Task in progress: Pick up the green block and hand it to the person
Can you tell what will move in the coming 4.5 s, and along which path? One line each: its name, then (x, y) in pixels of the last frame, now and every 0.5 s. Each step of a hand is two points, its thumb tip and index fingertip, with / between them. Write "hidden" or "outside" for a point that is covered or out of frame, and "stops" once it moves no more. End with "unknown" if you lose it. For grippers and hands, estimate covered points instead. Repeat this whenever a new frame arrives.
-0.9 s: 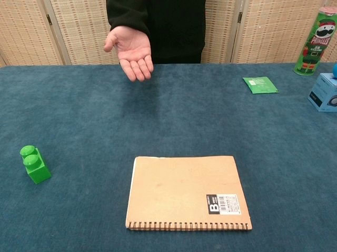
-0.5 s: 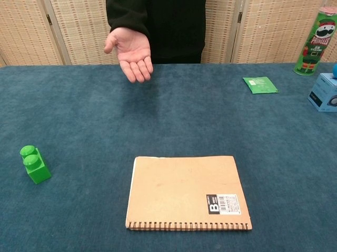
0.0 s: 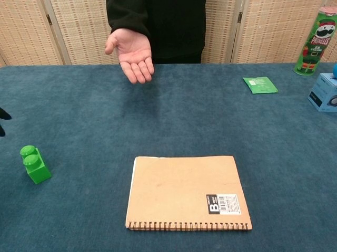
green block: (36, 165) (36, 165) (36, 165) (34, 165) (24, 165) (63, 100) (108, 47) (128, 46) (131, 50) (128, 53)
left robot hand: (0, 165)/(3, 135) (24, 169)/(46, 139) (31, 176)/(53, 149) (29, 176)/(41, 155) (27, 174)/(32, 156) (68, 109)/(71, 90) (114, 55)/(115, 36) (131, 53)/(137, 37) (132, 56)/(154, 19) (64, 58)/(60, 9)
human hand on the right: (108, 53)/(134, 83) (106, 53)/(132, 83) (107, 54)/(132, 84) (108, 55)/(133, 84) (106, 58)/(128, 87) (101, 60)/(122, 90) (101, 63)/(121, 90) (103, 65)/(121, 77) (106, 59)/(126, 69) (111, 56)/(125, 66)

